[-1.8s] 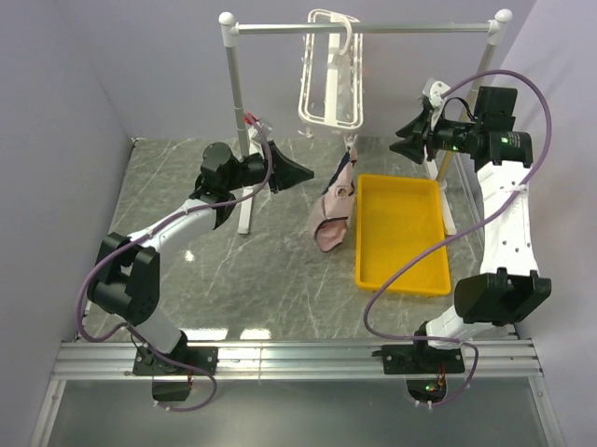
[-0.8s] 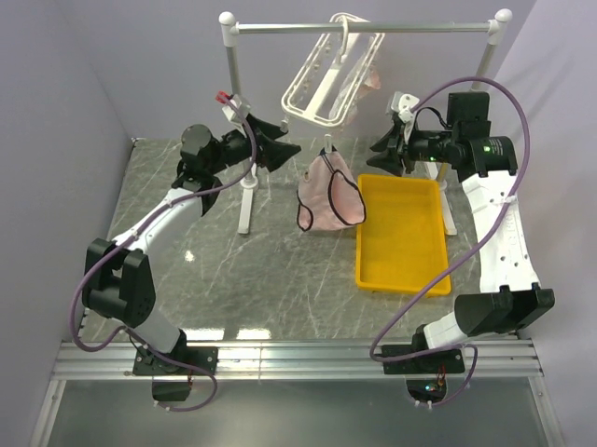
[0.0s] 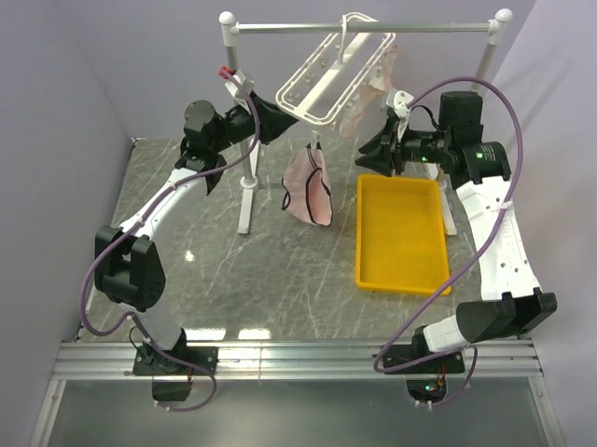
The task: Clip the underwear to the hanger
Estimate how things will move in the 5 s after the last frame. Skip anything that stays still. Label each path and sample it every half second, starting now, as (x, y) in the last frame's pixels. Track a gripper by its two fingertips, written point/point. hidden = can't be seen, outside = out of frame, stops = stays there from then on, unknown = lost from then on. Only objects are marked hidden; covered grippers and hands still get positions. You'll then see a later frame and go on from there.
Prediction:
pink underwear with navy trim: (308, 187) (339, 188) (345, 190) (345, 187) (340, 191) (343, 190) (341, 191) (336, 192) (348, 186) stops
robot's left gripper: (295, 113)/(298, 116) (312, 119)/(314, 121) (321, 117)/(323, 119) (321, 117)/(322, 119) (321, 116)/(322, 118) (318, 118)/(323, 125) (316, 120)/(317, 122) (316, 118)/(318, 120) (319, 114)/(321, 116) (319, 112)/(321, 115) (316, 110)/(322, 115)
robot's right gripper: (355, 161)/(358, 152) (323, 160)/(327, 150) (302, 150)/(309, 140) (303, 141)/(308, 134) (302, 136)/(302, 136) (305, 139)/(305, 139) (304, 143)/(311, 135) (301, 149)/(310, 138) (299, 143)/(303, 138) (299, 140)/(306, 134) (301, 135)/(307, 132)

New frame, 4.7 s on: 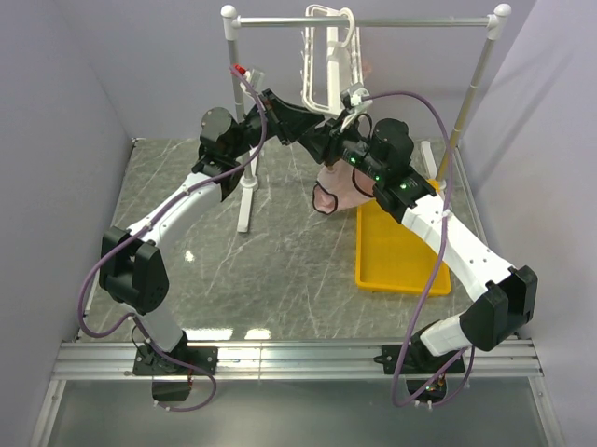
pink underwear with navy trim: (346, 183) (343, 190) (341, 188) (343, 187) (331, 192) (346, 187) (340, 194) (341, 189) (345, 185) (348, 182) (354, 179)
robot's left gripper: (319, 112)/(322, 115) (309, 108)/(317, 115) (306, 112)/(313, 119) (310, 116)/(315, 120) (311, 117)/(316, 119) (309, 125)/(314, 126) (308, 126)/(309, 127) (308, 125)/(309, 125) (307, 121)/(308, 121) stops
robot's right gripper: (300, 136)/(306, 132) (305, 139)/(309, 136) (307, 137)/(310, 134) (307, 134)/(311, 131) (307, 139)/(311, 136) (309, 142)/(313, 138) (309, 143)/(313, 139) (303, 148)/(313, 139) (316, 189)/(321, 172) (307, 214)/(307, 199) (321, 206)/(321, 203)

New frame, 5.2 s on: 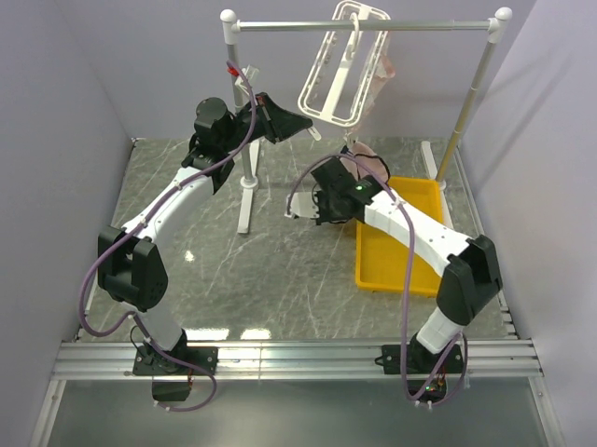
robot's right gripper: (337, 208)/(337, 207) (330, 222)/(328, 211) (307, 233)/(302, 219) (315, 220)/(316, 209) (329, 205)/(334, 195) (311, 220)/(311, 208) (295, 198)/(294, 178) (318, 202)/(314, 182) (334, 192)/(334, 192) (344, 197)/(344, 197) (348, 185)/(348, 185)

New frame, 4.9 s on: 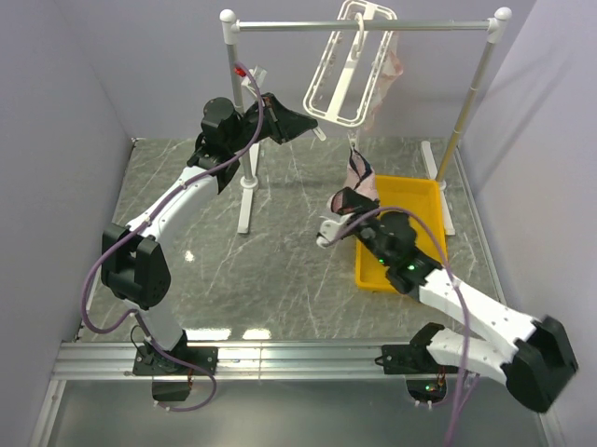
pink underwear with navy trim: (355, 185) (347, 187) (345, 194) (346, 195) (346, 191) (342, 189) (337, 187) (332, 186) (330, 187) (336, 188) (347, 189)
white clip hanger: (351, 64) (350, 65) (350, 67) (346, 68) (342, 69) (340, 71) stops
robot's left gripper: (314, 121)/(315, 121) (316, 121)/(316, 121) (321, 130)/(321, 130) (323, 136)/(324, 136) (326, 140)/(326, 141) (330, 143)/(331, 144) (333, 147)/(334, 148) stops
robot's right gripper: (345, 188)/(345, 188) (358, 171)/(358, 171) (342, 215)/(342, 215) (331, 215)/(331, 215) (324, 195)/(324, 195) (318, 184)/(318, 184) (312, 176)/(312, 176) (307, 170)/(307, 170) (311, 168)/(311, 168) (326, 159)/(326, 159) (334, 187)/(334, 187)

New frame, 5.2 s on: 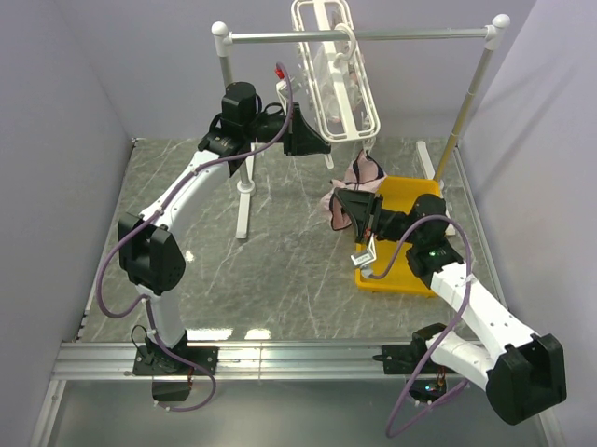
pink underwear with navy trim: (353, 189) (355, 193) (354, 197) (356, 196) (356, 197) (356, 197) (358, 196) (359, 194) (361, 193) (364, 192) (376, 193)
robot's left gripper: (330, 148)/(330, 149) (330, 148)/(330, 149) (330, 148)/(330, 148) (330, 148)/(330, 148) (330, 147)/(330, 147) (326, 143)/(326, 144) (325, 140)/(325, 140) stops
robot's right gripper: (334, 191)/(334, 191) (340, 207)/(340, 207) (346, 226)/(346, 226) (365, 231)/(364, 228) (369, 219)/(370, 212) (336, 216)/(339, 209) (323, 228)/(325, 220) (328, 220)/(331, 209) (348, 216)/(348, 213) (370, 202)/(370, 202) (393, 191)/(393, 191)

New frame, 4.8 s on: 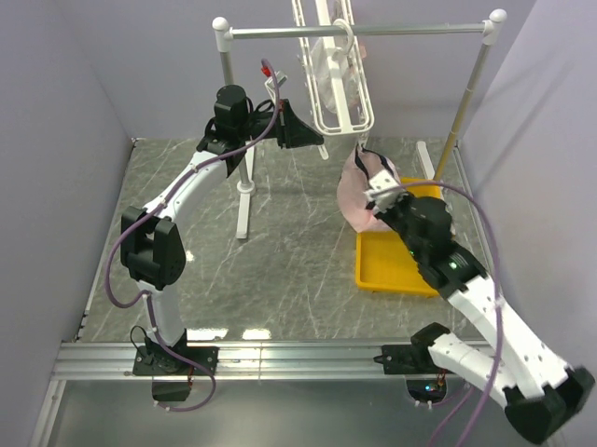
pink underwear with navy trim: (367, 192) (372, 193) (358, 187) (354, 183) (358, 182) (358, 180) (355, 178) stops
robot's right gripper: (392, 194)/(392, 194) (390, 191)/(390, 191) (363, 177)/(363, 177) (345, 171)/(345, 171) (347, 181)/(347, 181) (346, 176)/(346, 176) (339, 175)/(339, 175) (336, 176)/(336, 176) (334, 169)/(334, 169) (330, 168)/(330, 168) (330, 191)/(330, 191)

